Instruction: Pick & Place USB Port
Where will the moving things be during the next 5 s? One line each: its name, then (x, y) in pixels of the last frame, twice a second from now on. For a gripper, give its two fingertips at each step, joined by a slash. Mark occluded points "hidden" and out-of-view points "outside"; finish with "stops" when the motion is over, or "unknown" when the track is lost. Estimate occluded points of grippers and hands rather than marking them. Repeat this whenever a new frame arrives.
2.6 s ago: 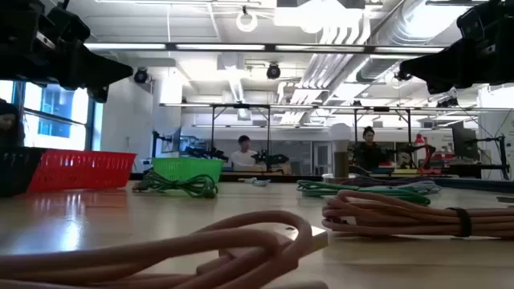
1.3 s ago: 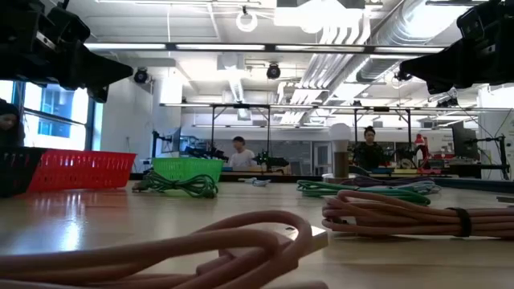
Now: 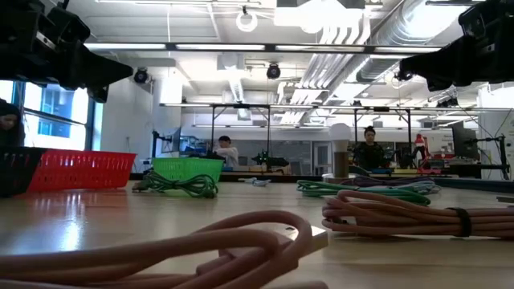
robot's left gripper: (130, 76)/(130, 76) (130, 76)/(130, 76) (130, 76)/(130, 76) (131, 76)/(131, 76) (136, 71)/(136, 71) (131, 28)/(131, 28) (148, 47)/(144, 41) (169, 50)/(165, 47) (169, 45)/(163, 42) stops
robot's right gripper: (401, 62)/(401, 62) (403, 54)/(403, 54) (408, 32)/(405, 34) (404, 13)/(403, 15) outside/(373, 2) outside (365, 48)/(362, 50) (384, 111)/(377, 111) (383, 146)/(375, 146) (370, 153)/(363, 153) (387, 192)/(378, 190)

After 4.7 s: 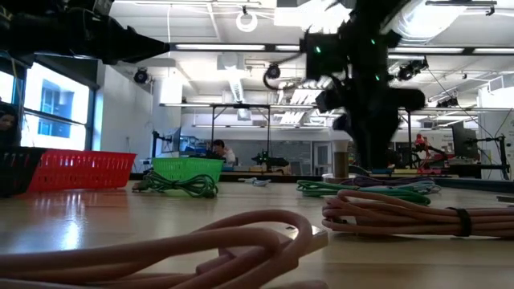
gray USB cable bundle: (400, 189) (400, 189) (348, 150) (290, 94) (242, 37) (228, 23) (234, 31) (236, 34) (237, 34) (225, 44) (204, 61)
robot's left gripper: (169, 45)/(164, 43) (169, 44)/(163, 42) (168, 40)/(165, 38) (170, 30)/(167, 28) (189, 32)/(181, 24) (223, 17)/(217, 8) (228, 15)/(218, 6) (228, 17)/(217, 8) (226, 2)/outside (225, 9)/(225, 8) (214, 35)/(214, 35)
robot's right gripper: (375, 170)/(367, 170) (390, 201)/(381, 199) (355, 183)/(355, 183) (271, 75)/(271, 75) (225, 16)/(225, 16) (216, 1)/(216, 1) (221, 9)/(221, 9) (230, 31)/(230, 31) (227, 27)/(227, 27) (227, 27)/(227, 26) (232, 34)/(232, 34)

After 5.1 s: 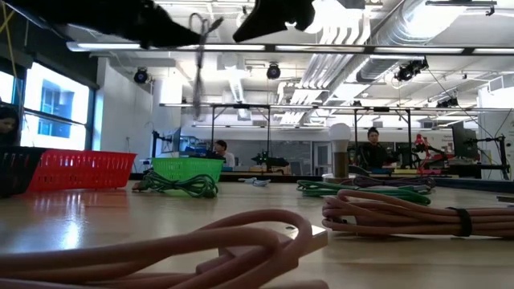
gray USB cable bundle: (200, 64) (112, 50) hidden hidden hidden hidden hidden hidden hidden hidden hidden
robot's left gripper: (202, 38)/(202, 38) (119, 22)/(119, 22) outside outside outside outside outside outside outside (123, 77)/(132, 86) (150, 112)/(154, 122)
robot's right gripper: (236, 40)/(235, 39) (238, 48)/(238, 48) (237, 44)/(236, 44) (241, 28)/(241, 28) (269, 4)/(269, 5) (313, 4)/(313, 4) outside outside outside (340, 60)/(326, 57) (381, 102)/(371, 105)

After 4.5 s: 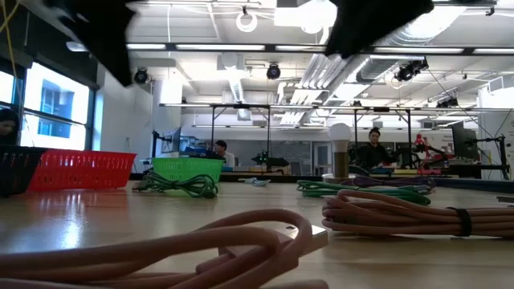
green USB cable bundle: (363, 192) (363, 192) (363, 192) (363, 192) (363, 191) (354, 189) (370, 110) (386, 26) hidden hidden hidden
robot's left gripper: (123, 77)/(132, 86) (150, 112)/(154, 122) (117, 124)/(110, 134) (63, 132)/(50, 140) (61, 132)/(47, 140) (75, 141)/(65, 151) (102, 140)/(90, 150) (214, 9)/(218, 22) outside outside outside
robot's right gripper: (340, 60)/(326, 57) (381, 102)/(371, 105) (370, 157)/(366, 152) (386, 185)/(381, 180) (390, 222)/(385, 215) (378, 212)/(378, 211) (385, 113)/(385, 113) (397, 18)/(397, 18) outside outside outside

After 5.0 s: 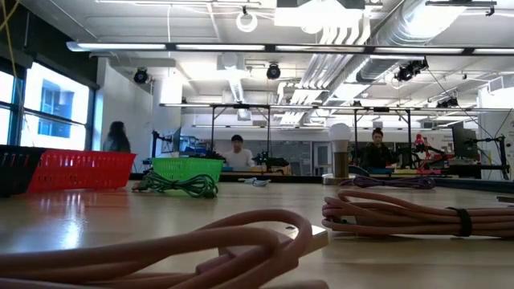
green USB cable bundle: hidden hidden hidden hidden hidden hidden hidden (199, 89) (196, 105) (191, 132) (194, 155)
robot's left gripper: outside outside outside outside outside outside outside (214, 70)/(215, 70) (196, 120)/(197, 120) (189, 139)/(190, 139) (187, 144)/(194, 145)

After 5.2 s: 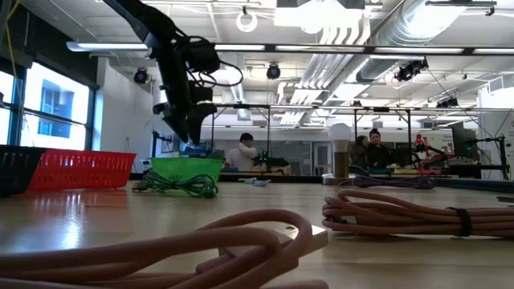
purple USB cable bundle: (389, 182) (389, 182) (389, 182) (389, 182) (389, 182) (382, 142) (374, 102) (363, 26) (344, 3) (324, 2) (324, 2)
robot's left gripper: (186, 140)/(196, 142) (226, 40)/(233, 31) outside outside outside outside outside outside outside outside outside
robot's right gripper: outside (393, 49)/(391, 48) (378, 98)/(377, 99) (405, 169)/(401, 168) (410, 192)/(407, 190) (410, 194)/(410, 194) (407, 150)/(407, 150) (373, 20)/(373, 20) outside outside outside

